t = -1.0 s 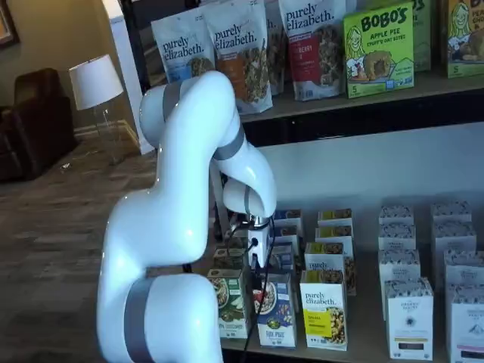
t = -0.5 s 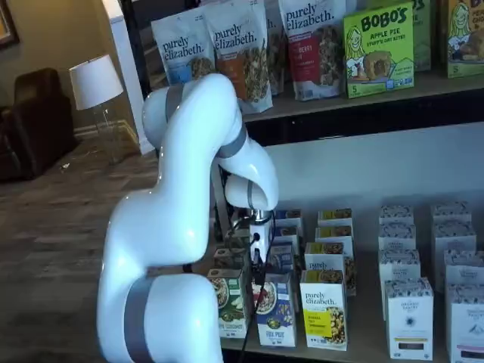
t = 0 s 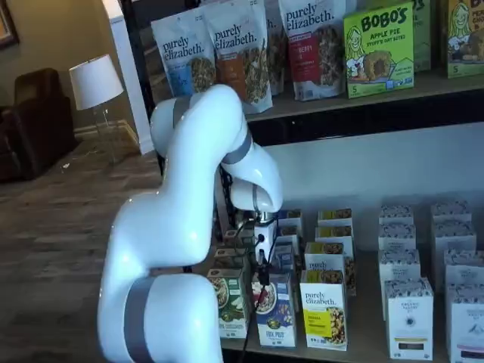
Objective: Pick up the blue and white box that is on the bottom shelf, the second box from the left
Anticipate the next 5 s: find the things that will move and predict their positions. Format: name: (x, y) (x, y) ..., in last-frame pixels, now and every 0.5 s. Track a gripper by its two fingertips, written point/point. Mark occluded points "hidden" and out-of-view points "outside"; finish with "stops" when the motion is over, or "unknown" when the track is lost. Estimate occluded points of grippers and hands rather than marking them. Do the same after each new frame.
gripper: (265, 281)/(270, 260) (268, 285)/(273, 265) (268, 291)/(273, 271) (267, 286)/(272, 266) (269, 288)/(274, 268) (269, 292)/(275, 273) (270, 299)/(275, 280) (271, 301)/(275, 284) (272, 301)/(275, 286) (273, 300)/(276, 288) (271, 302)/(274, 289)

